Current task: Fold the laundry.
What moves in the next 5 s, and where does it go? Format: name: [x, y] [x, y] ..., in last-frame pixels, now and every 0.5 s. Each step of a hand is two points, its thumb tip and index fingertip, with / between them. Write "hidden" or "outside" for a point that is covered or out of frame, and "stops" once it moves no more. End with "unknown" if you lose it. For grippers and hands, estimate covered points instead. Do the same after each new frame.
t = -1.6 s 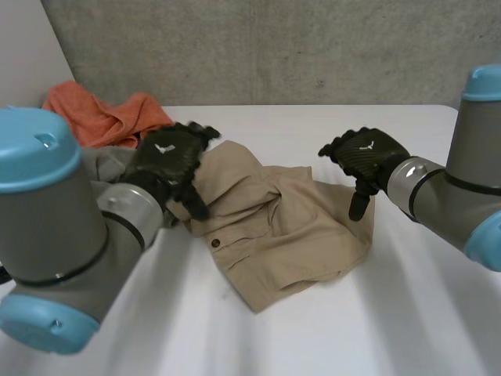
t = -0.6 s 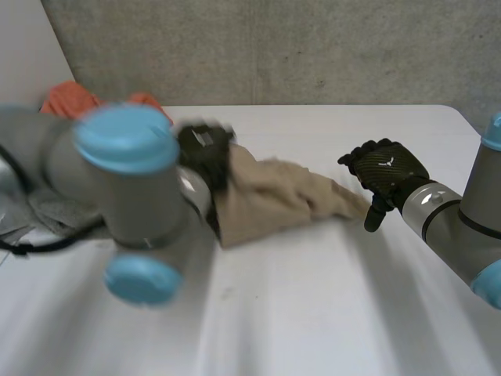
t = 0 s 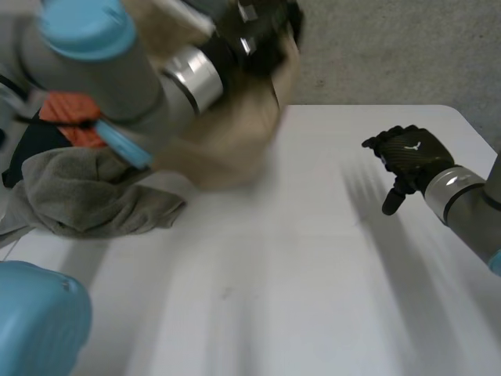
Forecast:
khaki shorts: [207, 94] [222, 134] [236, 174] [260, 180] [287, 158] [286, 161] [277, 165] [273, 179] [270, 192] [253, 150] [259, 233]
left robot hand: [276, 64]/[298, 38] [216, 112]/[238, 69] [156, 159]/[177, 100] [134, 193]/[158, 124] [162, 204]/[188, 133] [180, 208]/[206, 140] [196, 209]/[220, 148] [193, 202]/[215, 154] [190, 196]/[210, 161] [170, 69]/[183, 49] [197, 127]/[213, 86]
right robot hand: [387, 211]/[363, 145] [333, 201]/[312, 146] [278, 190]/[260, 148] [291, 156]/[279, 123] [358, 142]/[347, 104] [354, 178]/[338, 141] [347, 182]/[338, 161] [341, 211]/[333, 185] [335, 240]/[327, 208] [363, 100]/[356, 68] [344, 133]/[339, 87]

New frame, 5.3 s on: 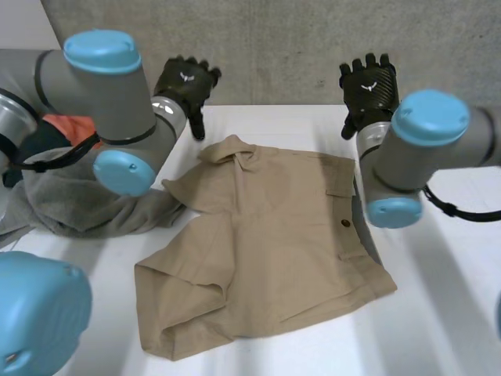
khaki shorts: [263, 243] [263, 243] [258, 239] [255, 234] [256, 229] [256, 225] [255, 202] [248, 104] [255, 158] [265, 251] [262, 249]
left robot hand: [200, 138]/[218, 73] [176, 259]/[199, 210] [161, 336]/[192, 285] [169, 355]/[204, 302] [171, 309]/[201, 263] [161, 232]/[185, 194] [153, 154]/[171, 126] [155, 71]/[169, 57] [160, 166]/[187, 128] [166, 305]/[209, 233] [162, 269]/[200, 205]
right robot hand: [346, 136]/[344, 67] [369, 259]/[342, 212] [362, 271]/[334, 239] [340, 235]/[324, 211] [342, 221]/[328, 199] [356, 210]/[340, 187] [369, 182]/[351, 158] [373, 88]/[361, 60] [381, 171]/[358, 140] [391, 298]/[352, 264] [384, 292]/[346, 257]

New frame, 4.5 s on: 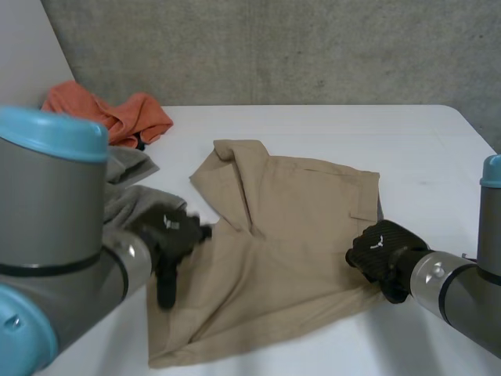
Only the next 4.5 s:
khaki shorts: [265, 251] [262, 249] [260, 247] [258, 245] [261, 234] [263, 230] [263, 230] [263, 226] [264, 225] [273, 242]
left robot hand: [166, 305]/[209, 233] [162, 269]/[200, 205] [159, 232]/[192, 176] [157, 208]/[183, 159] [177, 326]/[209, 262] [171, 318]/[197, 264] [173, 301]/[194, 261] [173, 275]/[192, 243] [171, 270]/[193, 235] [177, 268]/[204, 233]
right robot hand: [391, 298]/[352, 264] [384, 292]/[346, 257] [377, 285]/[340, 251] [369, 273]/[338, 241] [353, 238]/[337, 219] [356, 229]/[342, 210] [358, 230]/[345, 211] [380, 258]/[354, 222] [392, 286]/[360, 240] [399, 274]/[366, 236]

